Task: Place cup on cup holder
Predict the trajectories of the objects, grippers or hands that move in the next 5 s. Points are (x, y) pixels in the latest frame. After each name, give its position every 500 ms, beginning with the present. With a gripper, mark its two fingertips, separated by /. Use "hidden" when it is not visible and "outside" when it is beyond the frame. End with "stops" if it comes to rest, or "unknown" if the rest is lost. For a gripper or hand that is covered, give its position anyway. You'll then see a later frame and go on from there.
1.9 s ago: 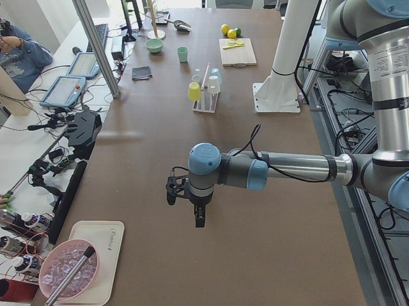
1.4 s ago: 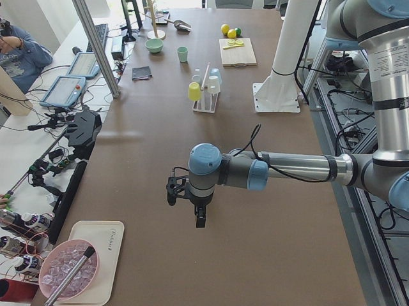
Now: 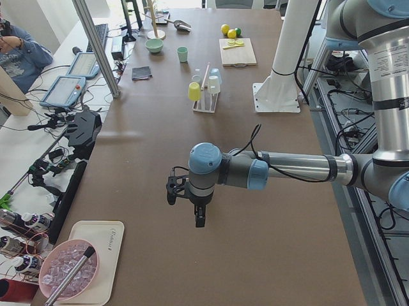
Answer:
robot's left gripper: (199, 223)/(198, 200) (199, 221)/(199, 198) (199, 220)/(200, 199) (188, 203)/(191, 184) (179, 184)/(184, 168) (181, 174)/(184, 161) (191, 169)/(195, 157) (190, 166)/(200, 152) (192, 169)/(203, 156) (189, 174)/(202, 162) (184, 173)/(198, 162)
robot's right gripper: (203, 6)/(202, 1) (203, 6)/(202, 1) (203, 6)/(202, 1) (203, 6)/(202, 1) (201, 6)/(199, 0) (199, 11)/(196, 5) (196, 19)/(192, 13) (186, 26)/(183, 20) (174, 33)/(172, 26) (163, 38)/(161, 31) (167, 49)/(165, 42)

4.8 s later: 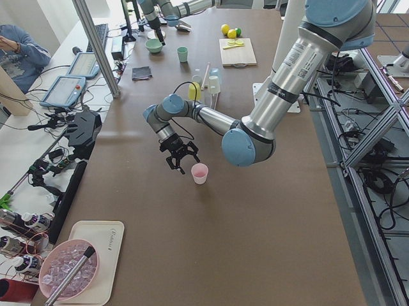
pink cup: (199, 173) (199, 173) (199, 173) (199, 173) (199, 173) (199, 173) (197, 172) (196, 171) (196, 163) (198, 150) (200, 133)
green cup: (183, 54) (183, 54) (183, 54) (183, 54) (183, 54) (183, 54) (182, 54) (182, 54) (179, 51) (175, 46) (169, 39)
robot's left gripper: (186, 174)/(199, 163) (185, 173)/(199, 161) (188, 174)/(201, 163) (190, 177)/(204, 167) (195, 181)/(209, 171) (195, 183)/(209, 173) (198, 182)/(209, 174) (196, 181)/(207, 174) (186, 172)/(196, 164) (188, 158)/(197, 150) (199, 137)/(208, 130)
robot's right gripper: (164, 44)/(162, 37) (170, 53)/(168, 46) (172, 53)/(169, 46) (174, 55)/(171, 48) (179, 59)/(175, 52) (182, 60)/(177, 53) (184, 60)/(179, 53) (185, 60)/(180, 54) (185, 58)/(181, 54) (179, 53)/(175, 49) (168, 45)/(164, 42)

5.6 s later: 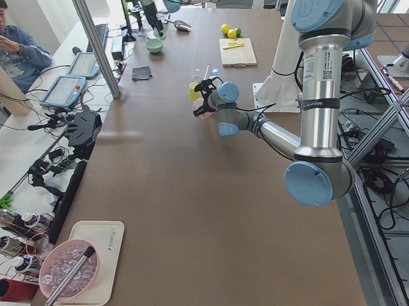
pink cup: (203, 109) (201, 95) (202, 85) (206, 82) (212, 77) (215, 74) (214, 75) (212, 77) (211, 78) (211, 88) hidden
green cup: (161, 31) (161, 40) (164, 47) (172, 51) (180, 55) (187, 57) (190, 61) (194, 64) (191, 66) (187, 66) (187, 66)
robot's left gripper: (196, 113)/(206, 107) (194, 98)/(205, 92) (196, 93)/(205, 87) (195, 92)/(204, 86) (207, 81)/(216, 76) (210, 79)/(218, 73) (210, 80)/(217, 74) (205, 82)/(212, 77) (204, 83)/(211, 77) (203, 85)/(213, 77) (201, 87)/(211, 79)
robot's right gripper: (161, 36)/(155, 33) (157, 42)/(152, 39) (162, 49)/(156, 49) (170, 50)/(163, 51) (179, 53)/(171, 55) (186, 50)/(178, 54) (193, 56)/(184, 60) (195, 61)/(186, 64) (193, 64)/(184, 66) (187, 64)/(178, 66) (187, 65)/(179, 68)

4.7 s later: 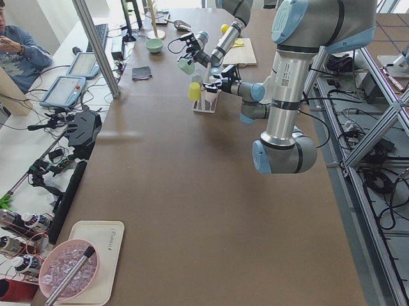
green cup: (186, 66) (187, 65) (188, 65) (188, 64) (193, 65) (195, 66) (196, 67) (196, 67) (197, 67) (197, 68) (198, 70)
robot's left gripper: (203, 85)/(213, 77) (200, 90)/(211, 84) (193, 104)/(203, 95) (182, 125)/(192, 114) (177, 152)/(181, 136) (169, 178)/(167, 160) (164, 188)/(159, 169) (163, 190)/(158, 172) (170, 187)/(163, 168) (172, 193)/(173, 172) (175, 202)/(181, 182)
robot's right gripper: (187, 64)/(178, 66) (187, 66)/(178, 68) (186, 64)/(177, 67) (189, 61)/(180, 65) (193, 61)/(184, 64) (196, 64)/(188, 67) (197, 65)/(188, 68) (197, 65)/(189, 68) (197, 64)/(189, 68) (198, 64)/(189, 67) (196, 58)/(184, 62)

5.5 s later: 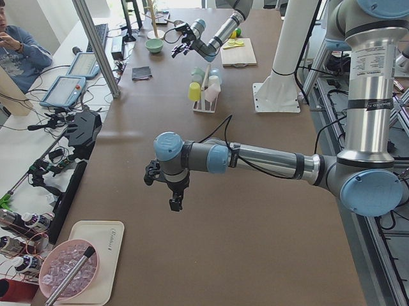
robot's left gripper: (180, 208)/(186, 188) (186, 214)/(191, 192) (188, 216)/(193, 195) (188, 219)/(193, 198) (190, 223)/(194, 200) (191, 220)/(195, 197) stops
robot's right gripper: (182, 54)/(172, 57) (163, 54)/(156, 53) (155, 55)/(152, 52) (167, 45)/(165, 40) (183, 35)/(182, 27) (194, 28)/(191, 18) (194, 15)/(192, 8) (199, 3)/outside (203, 1)/outside (202, 2)/outside (199, 1)/outside

